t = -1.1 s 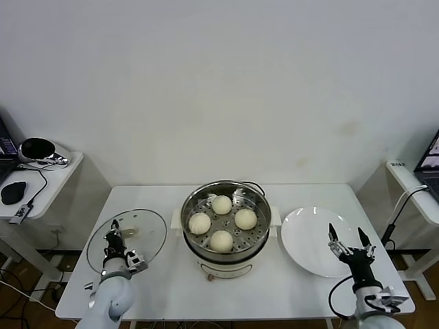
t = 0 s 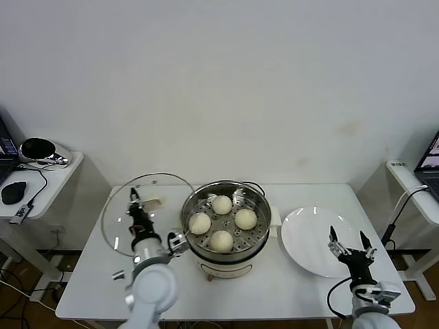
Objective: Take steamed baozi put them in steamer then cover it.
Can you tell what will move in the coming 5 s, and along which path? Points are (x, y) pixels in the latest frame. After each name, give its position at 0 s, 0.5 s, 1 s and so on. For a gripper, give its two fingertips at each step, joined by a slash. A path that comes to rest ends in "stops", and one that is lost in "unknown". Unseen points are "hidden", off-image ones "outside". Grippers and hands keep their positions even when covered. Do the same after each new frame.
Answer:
glass lid with cream handle: (149, 215) (198, 208) (220, 208) (228, 212) (227, 215) stops
robot's left gripper: (127, 189)/(128, 191) (181, 177)/(182, 179) (220, 180)/(221, 182) (224, 182)/(224, 184) (221, 186)/(221, 188) (219, 187)/(219, 189) (220, 188)/(220, 190) (220, 186)/(221, 192) (221, 184)/(224, 203) (220, 188)/(225, 211) (172, 187)/(191, 207)
robot's right gripper: (364, 233)/(336, 227) (367, 238)/(339, 231) (369, 242)/(342, 234) (367, 241)/(340, 234) (365, 241)/(338, 234) (365, 242)/(338, 235) (365, 243)/(338, 236) (364, 242)/(337, 235) (364, 243)/(337, 235) (362, 245)/(335, 238) (349, 252)/(322, 247)

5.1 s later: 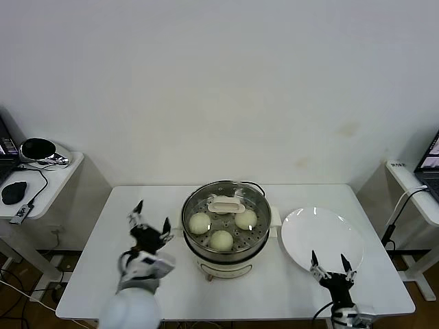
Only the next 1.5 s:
robot's left gripper: (155, 193)/(178, 211) (134, 235)/(164, 244) (125, 263)/(156, 269) (125, 277)/(156, 283)
robot's right gripper: (347, 255)/(320, 250) (332, 265)/(304, 265) (324, 266)/(296, 269) (324, 268)/(296, 273)

